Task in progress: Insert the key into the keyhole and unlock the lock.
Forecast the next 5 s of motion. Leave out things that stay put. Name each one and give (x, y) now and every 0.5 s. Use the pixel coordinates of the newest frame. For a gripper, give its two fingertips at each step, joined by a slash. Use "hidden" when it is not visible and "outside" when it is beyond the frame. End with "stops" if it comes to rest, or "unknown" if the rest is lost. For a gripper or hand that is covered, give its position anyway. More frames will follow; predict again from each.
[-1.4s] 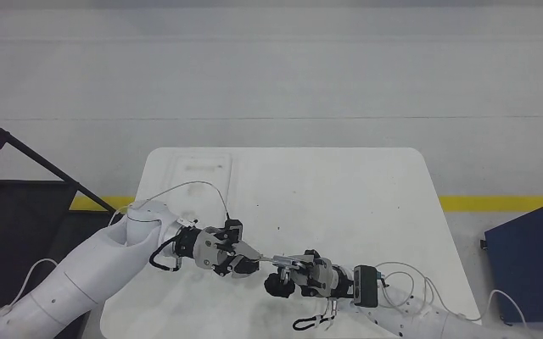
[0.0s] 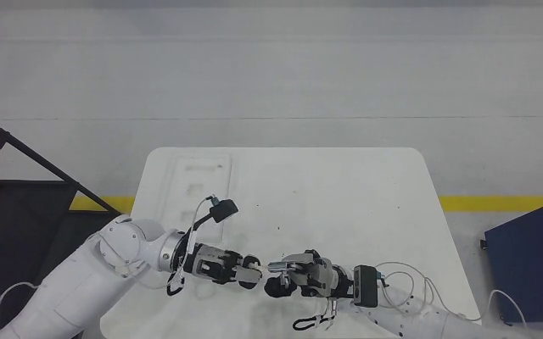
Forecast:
black sleeved chain lock: (283, 281) (286, 282) (286, 281) (288, 262) (287, 241) (285, 237) (284, 239) (283, 244) (287, 241) (291, 238) (293, 238)
silver key: (258, 267) (257, 271) (256, 266) (258, 242) (257, 216) (255, 209) (256, 208) (259, 204) (270, 196) (282, 189) (287, 190)
left gripper: (262, 274)/(260, 264) (259, 280)/(259, 267) (254, 297)/(259, 262) (246, 297)/(252, 248) (254, 284)/(255, 230) (282, 274)/(273, 221) (289, 261)/(281, 229) (284, 245)/(281, 234) (263, 239)/(258, 217) (243, 233)/(235, 201) (231, 230)/(221, 191)
right gripper: (283, 270)/(283, 258) (283, 271)/(283, 258) (283, 270)/(283, 258) (286, 251)/(288, 240) (288, 228)/(293, 218) (286, 222)/(293, 212) (286, 222)/(293, 212) (288, 219)/(294, 210) (296, 208)/(303, 200) (304, 198)/(311, 191) (303, 195)/(310, 188)

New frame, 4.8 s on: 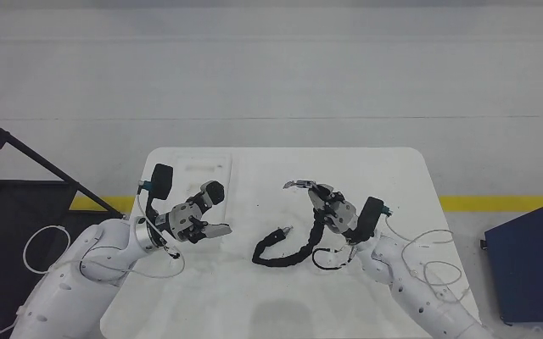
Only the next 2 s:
black sleeved chain lock: (294, 236) (292, 242) (294, 245) (297, 248) (300, 248)
silver key: (289, 184) (284, 198) (290, 202) (297, 204) (296, 202)
right gripper: (309, 192)/(316, 185) (294, 199)/(300, 192) (302, 206)/(309, 199) (315, 215)/(326, 206) (318, 226)/(345, 203)

